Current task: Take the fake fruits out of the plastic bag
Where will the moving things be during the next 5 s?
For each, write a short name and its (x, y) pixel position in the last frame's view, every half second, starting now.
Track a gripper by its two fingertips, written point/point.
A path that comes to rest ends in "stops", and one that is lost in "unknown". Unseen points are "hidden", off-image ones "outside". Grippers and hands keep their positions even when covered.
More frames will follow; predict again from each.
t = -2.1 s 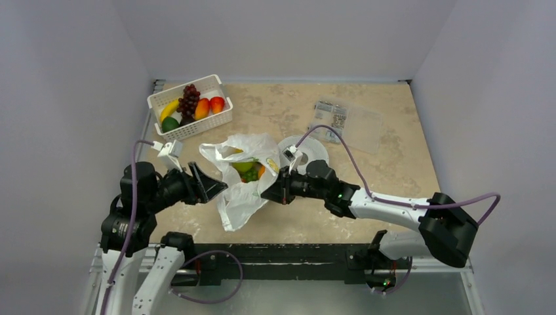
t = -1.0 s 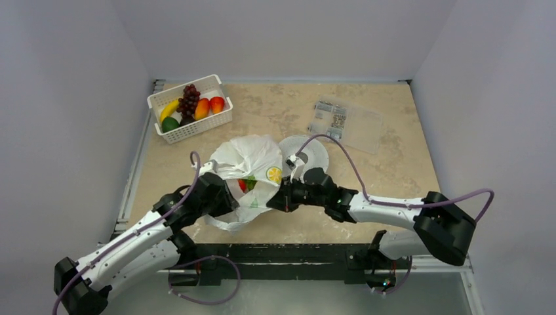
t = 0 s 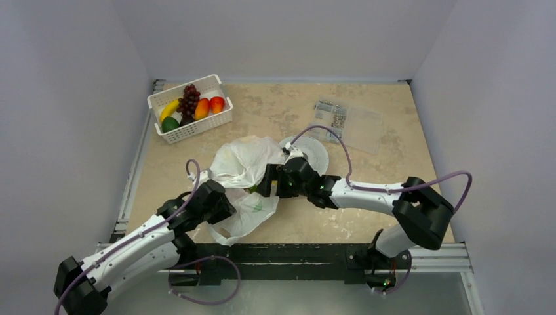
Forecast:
orange-yellow mango: (260, 174) (261, 176) (261, 176) (261, 177) (261, 180) (261, 183) (263, 181) stops
robot's left gripper: (227, 213)/(235, 210) (237, 197)/(248, 196) (241, 192)/(258, 194) (224, 200)/(242, 199) (238, 202)/(245, 202) (251, 146)/(252, 146) (244, 135)/(252, 134) (207, 157)/(231, 157) (245, 200)/(253, 203) (256, 189)/(259, 190) (259, 182)/(275, 185)
robot's right gripper: (257, 189)/(276, 189) (268, 196)/(269, 196) (261, 194)/(273, 191) (259, 206)/(272, 199) (259, 212)/(268, 207) (263, 217)/(264, 216) (263, 217)/(264, 216) (259, 212)/(275, 203) (269, 197)/(271, 195) (270, 196)/(271, 196) (276, 199)/(277, 199)

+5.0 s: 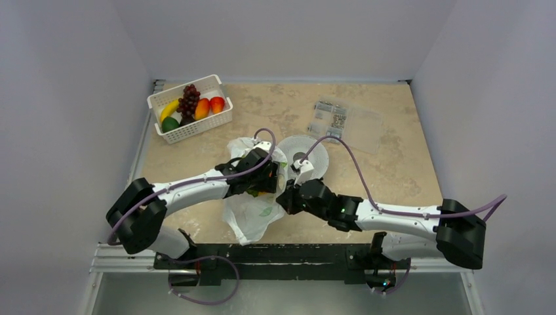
orange-yellow mango: (267, 184) (268, 185) (262, 184) (245, 175) (225, 156) (202, 128) (206, 107) (213, 103) (216, 108) stops
robot's left gripper: (259, 182)/(276, 185) (265, 181)/(278, 184) (258, 177)/(272, 181) (243, 174)/(257, 177) (209, 146)/(225, 146) (191, 122)/(206, 117) (199, 96)/(210, 88) (204, 98)/(213, 92) (196, 103)/(213, 89) (209, 136)/(225, 125) (220, 176)/(230, 179)

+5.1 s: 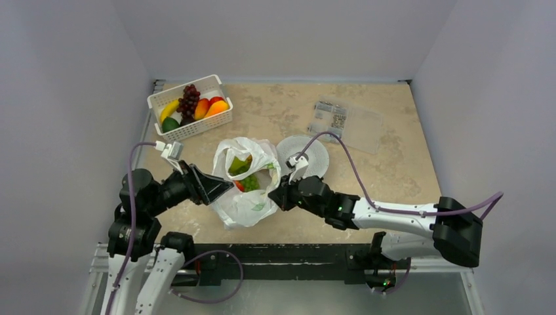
white plastic bag: (246, 181) (245, 182) (245, 183) (233, 185) (225, 187) (225, 188) (226, 187) (226, 187) (225, 188) (228, 189) (234, 188)
red apple: (238, 185) hidden hidden hidden (225, 193) (226, 194) (226, 193) (226, 192) (228, 189) (232, 190) (237, 193)
green grape bunch: (248, 182) (251, 182) (253, 182) (244, 188) (238, 193) (237, 195) (238, 194) (238, 193) (239, 192) (244, 190) (253, 187)
smooth green fruit: (239, 165) hidden hidden hidden (225, 171) hidden hidden hidden hidden hidden (231, 176)
robot's left gripper: (224, 179)/(232, 182) (250, 196)/(254, 196) (249, 184)/(256, 184) (225, 195)/(232, 195) (209, 213)/(215, 211) (205, 202)/(223, 195) (221, 190)/(234, 188) (214, 185)/(231, 183) (213, 184)/(232, 182) (224, 181)/(239, 179) (234, 180)/(235, 180)
robot's right gripper: (268, 194)/(269, 194) (266, 196)/(267, 196) (265, 197)/(266, 196) (251, 208)/(252, 207) (240, 217)/(240, 216) (240, 218)/(241, 217) (241, 217)/(241, 216) (241, 216)/(241, 216) (241, 216)/(241, 215) (247, 215)/(248, 214) (259, 203)/(260, 203)

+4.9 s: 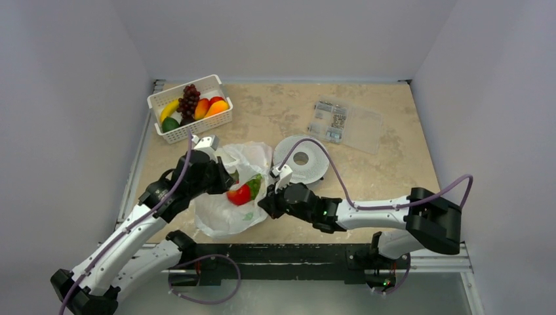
red apple: (239, 194) hidden hidden (235, 190) (233, 191) (231, 191) (231, 195) (233, 195) (234, 195) (232, 191) (227, 180)
robot's left gripper: (234, 180)/(235, 180) (230, 193)/(245, 193) (226, 194)/(246, 195) (229, 195)/(242, 195) (241, 191)/(246, 191) (227, 177)/(241, 176) (223, 186)/(242, 185) (231, 182)/(235, 181) (221, 186)/(240, 186) (226, 189)/(240, 189) (222, 181)/(238, 181)

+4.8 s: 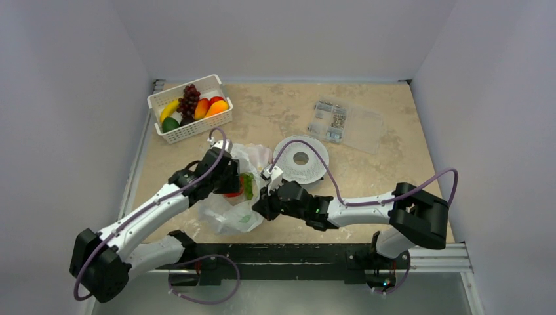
red apple: (231, 187) (218, 165) (187, 132) (179, 115) (178, 112) stops
robot's left gripper: (224, 185)/(240, 185) (206, 167)/(223, 166) (174, 137)/(190, 128) (171, 106)/(184, 98) (169, 117)/(191, 105) (176, 131)/(198, 117) (209, 172)/(223, 170) (238, 193)/(245, 193) (241, 184)/(255, 184) (245, 185)/(257, 184) (251, 180)/(253, 180)

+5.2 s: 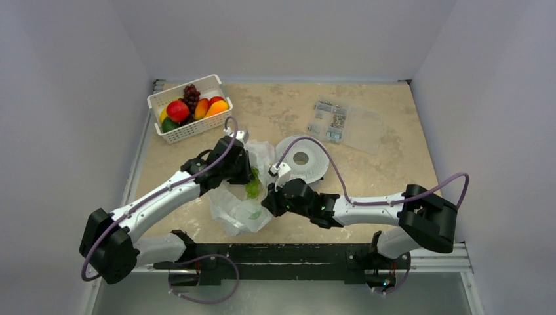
green grape bunch: (252, 184) (249, 183) (238, 160) (220, 114) (218, 94) (214, 91) (211, 97) stops
robot's left gripper: (251, 177)/(254, 177) (250, 190)/(252, 190) (237, 155)/(239, 156) (214, 105)/(217, 105) (212, 81)/(214, 81) (212, 80)/(214, 80) (199, 88)/(218, 89) (202, 104)/(223, 102) (238, 171)/(248, 175) (258, 201)/(261, 202) (249, 184)/(255, 185)
robot's right gripper: (261, 203)/(262, 202) (262, 201)/(263, 200) (262, 201)/(263, 200) (261, 200)/(262, 199) (262, 199)/(263, 198) (273, 198)/(274, 198) (276, 199)/(277, 199) (274, 201)/(275, 201) (264, 197)/(265, 197) stops

